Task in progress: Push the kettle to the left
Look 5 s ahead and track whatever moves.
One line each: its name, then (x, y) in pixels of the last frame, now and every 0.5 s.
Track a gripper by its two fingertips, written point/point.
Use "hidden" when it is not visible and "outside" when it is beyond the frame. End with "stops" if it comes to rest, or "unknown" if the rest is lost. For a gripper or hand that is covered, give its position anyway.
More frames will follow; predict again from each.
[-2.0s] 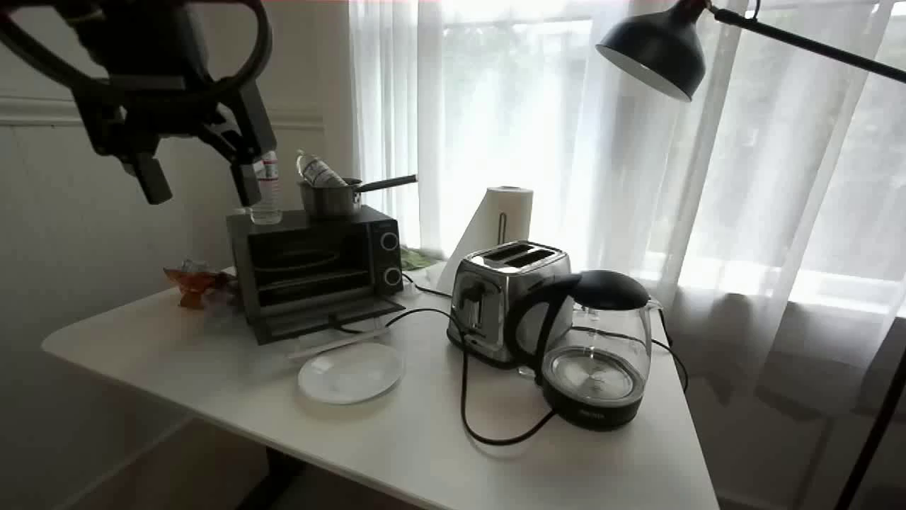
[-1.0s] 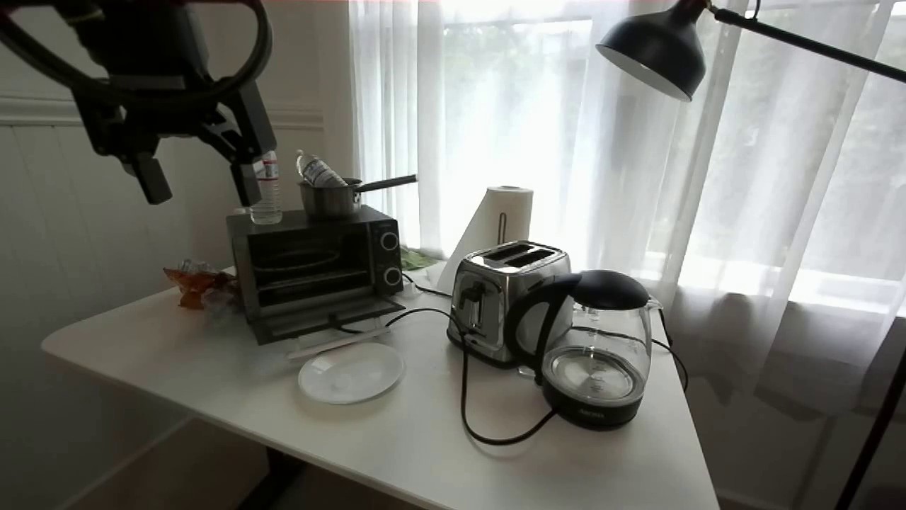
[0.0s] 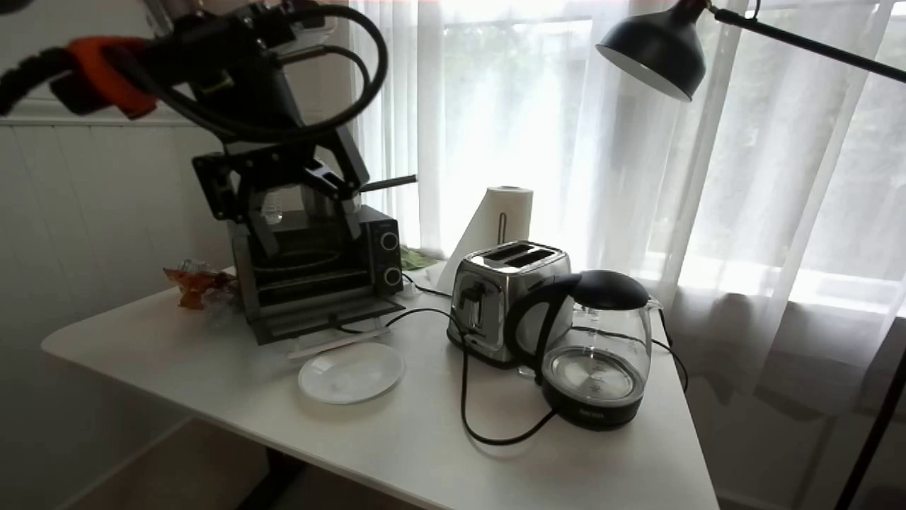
gripper: (353, 236)/(277, 252) (430, 284)/(385, 304) (447, 333)/(439, 337) (463, 356)/(460, 357) (461, 354)/(460, 354) (479, 360)/(478, 361) (497, 372)/(496, 372) (509, 377)/(508, 377) (516, 374)/(516, 374) (518, 370)/(518, 371) (522, 369)/(522, 369)

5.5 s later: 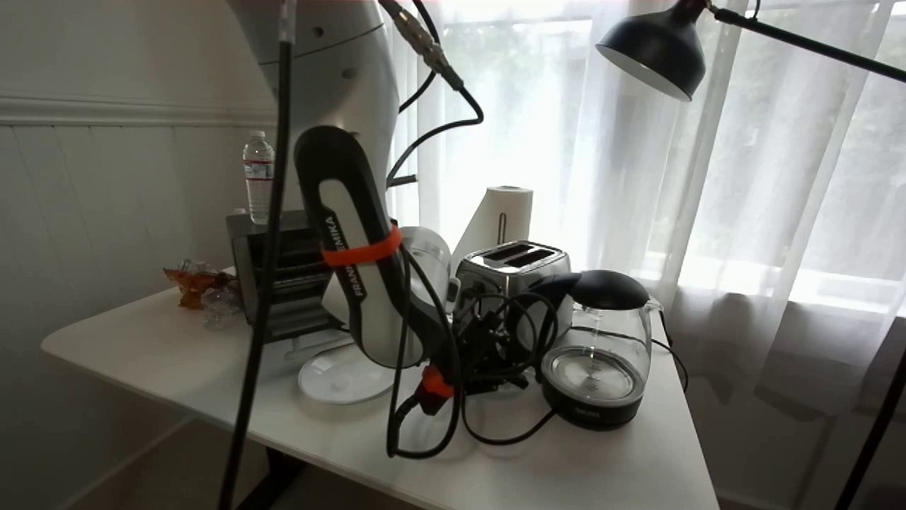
gripper: (522, 382)/(522, 382) (521, 391)/(521, 391) (509, 379)/(508, 380) (510, 367)/(509, 368) (511, 368)/(510, 369) (516, 367)/(516, 368) (518, 363)/(518, 364) (522, 364)/(522, 365) (528, 370)/(528, 370) (518, 373)/(517, 374) (497, 372)/(496, 372)

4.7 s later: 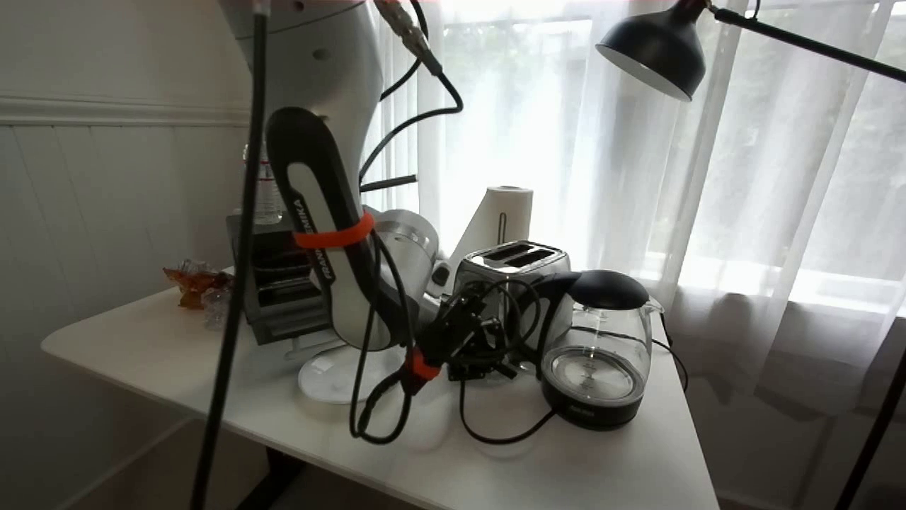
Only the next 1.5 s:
gripper: (512, 372)/(511, 372) (488, 376)/(488, 377) (450, 376)/(443, 377) (426, 275)/(389, 276)

